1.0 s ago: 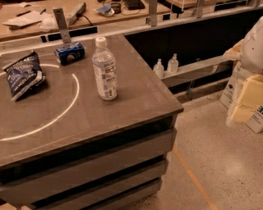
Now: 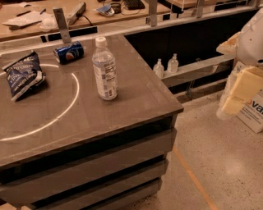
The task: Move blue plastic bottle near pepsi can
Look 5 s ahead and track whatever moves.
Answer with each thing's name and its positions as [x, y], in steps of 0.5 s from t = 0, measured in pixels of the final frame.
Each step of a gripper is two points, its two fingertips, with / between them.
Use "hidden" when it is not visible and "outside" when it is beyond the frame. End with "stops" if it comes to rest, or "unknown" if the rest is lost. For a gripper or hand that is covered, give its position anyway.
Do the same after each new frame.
clear plastic water bottle: [105, 71] [105, 71] [105, 71] [105, 71] [105, 71] [105, 71] [105, 71] [105, 71] [105, 71] [104, 66] [107, 56]
robot gripper: [221, 116]/[217, 49] [196, 94]/[193, 37] [171, 72]/[168, 25] [162, 79]/[156, 36] [159, 84]/[154, 41] [143, 95]/[141, 52] [131, 96]/[132, 55] [121, 96]/[122, 61] [109, 91]/[110, 69] [107, 87]/[108, 70] [109, 77]/[111, 61]

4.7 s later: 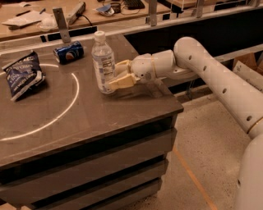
clear plastic water bottle: [104, 64] [108, 51] [112, 43] [113, 38] [108, 35] [102, 32] [98, 32] [93, 32] [91, 33] stops
robot gripper: [106, 86]/[108, 70] [110, 73]/[112, 57] [113, 64]/[116, 49] [112, 58]/[116, 45] [107, 53]/[110, 42] [101, 50]/[104, 39] [96, 49]/[99, 39] [91, 48]/[95, 39] [88, 49]/[92, 39] [84, 53]/[92, 38] [86, 58]/[101, 35]

